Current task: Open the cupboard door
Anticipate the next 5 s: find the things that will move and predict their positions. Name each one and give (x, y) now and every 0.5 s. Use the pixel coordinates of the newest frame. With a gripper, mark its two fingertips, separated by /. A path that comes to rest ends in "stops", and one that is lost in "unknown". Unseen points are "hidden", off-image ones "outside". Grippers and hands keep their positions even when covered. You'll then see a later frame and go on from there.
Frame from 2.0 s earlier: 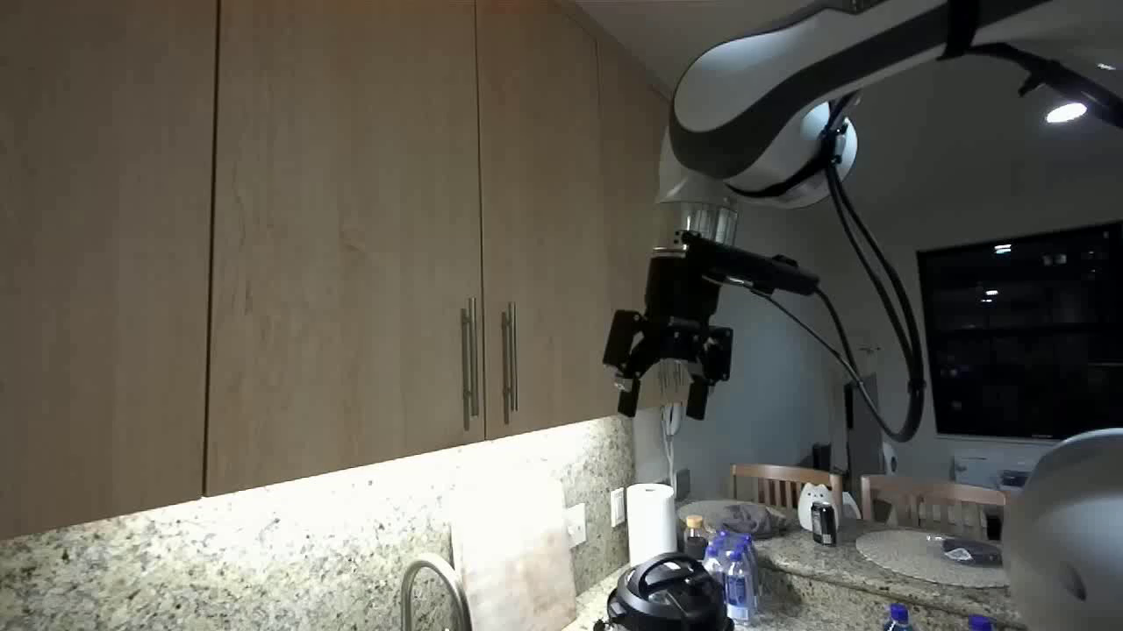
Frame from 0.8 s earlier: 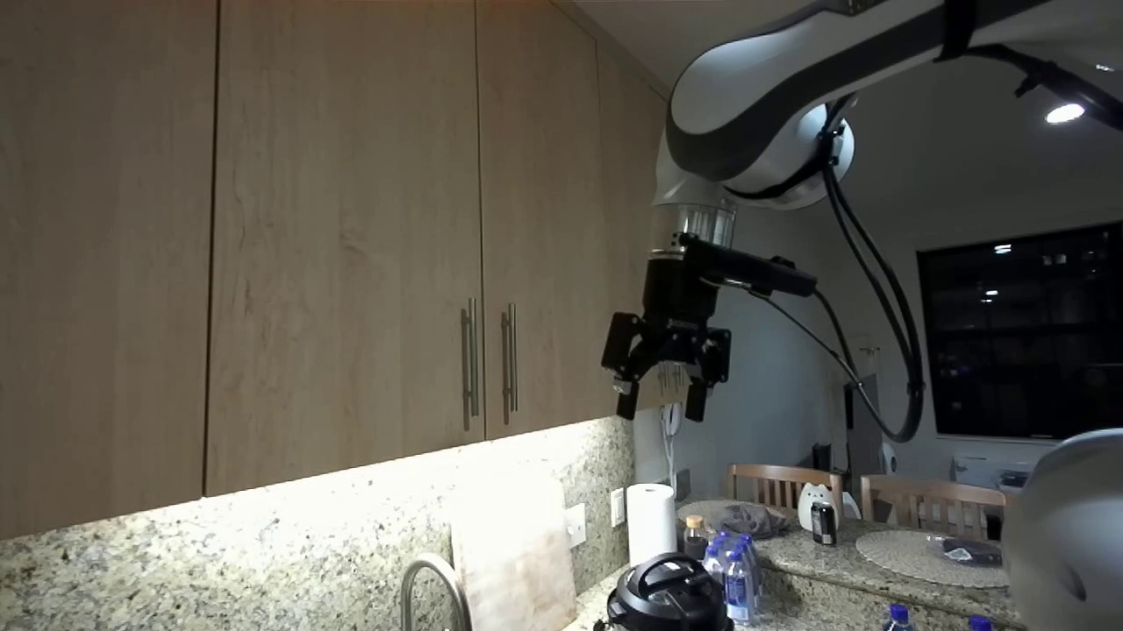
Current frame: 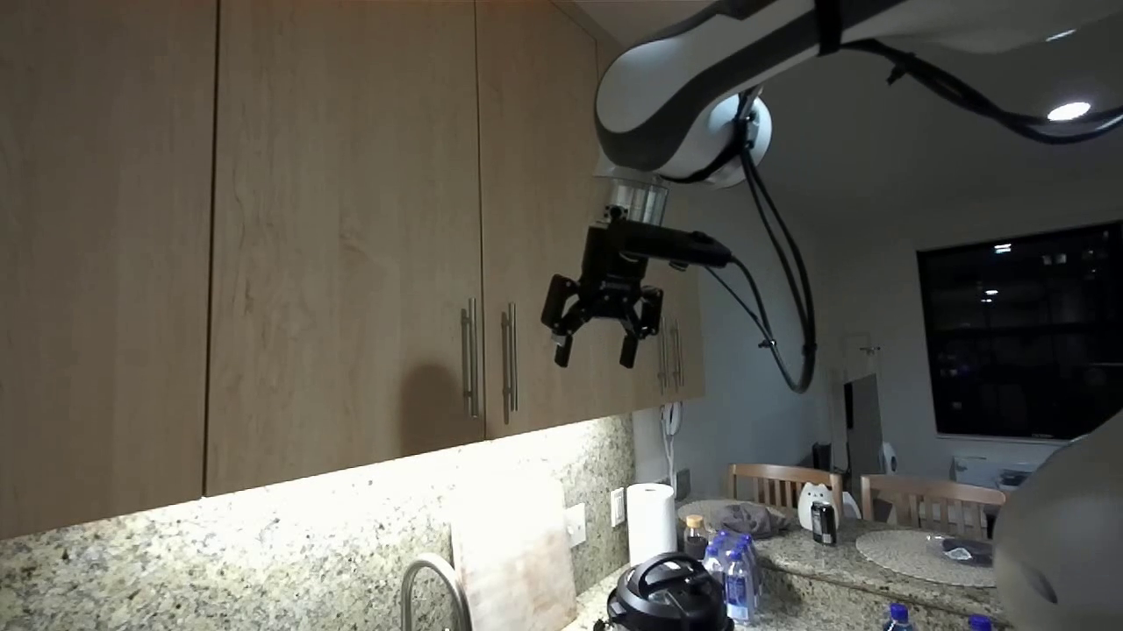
gripper: (626, 367)/(566, 366) (590, 341)/(534, 343) (544, 323)/(496, 323) (522, 324)/(487, 320) (502, 321)/(470, 310) (500, 315)/(464, 301) (501, 323)/(466, 309) (481, 333)/(451, 315) (474, 330)/(447, 310) (470, 331)/(448, 305) (464, 341)/(443, 312)

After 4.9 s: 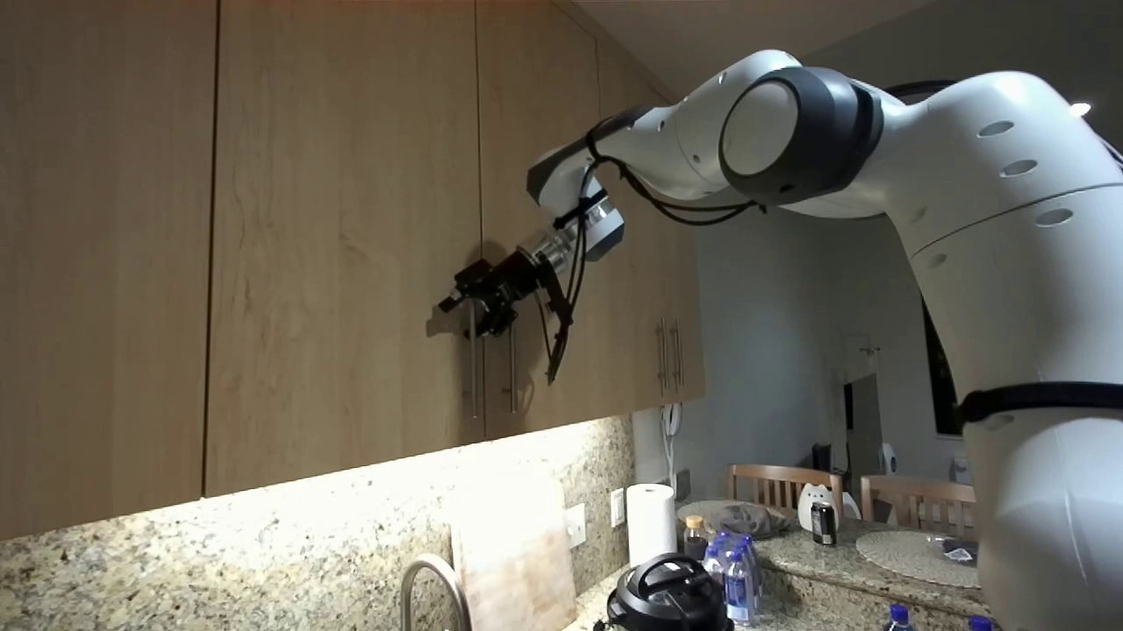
wooden cupboard door with metal handle: (344, 235) (344, 235) (347, 235) (350, 235) (354, 236) (358, 237) (361, 237) (364, 239) stops
gripper: (465, 340)/(443, 311) (463, 342)/(441, 314) (466, 342)/(443, 315) (471, 341)/(447, 315) (481, 338)/(454, 312) (488, 336)/(457, 315) (493, 336)/(461, 321) (497, 336)/(463, 322) (502, 336)/(461, 322) stops

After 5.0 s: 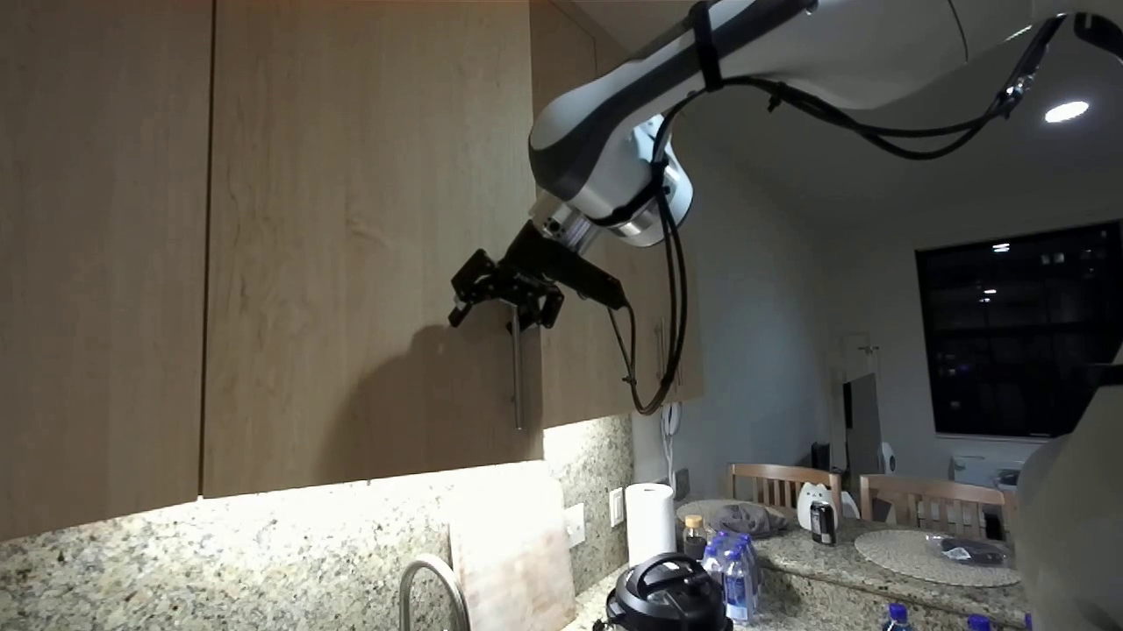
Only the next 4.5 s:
gripper: (505, 341)/(455, 324) (507, 340)/(453, 320) (507, 340)/(451, 315) (507, 340)/(448, 311) (506, 339)/(447, 308) (506, 339)/(444, 306) (504, 338)/(441, 303) (502, 338)/(437, 301) stops

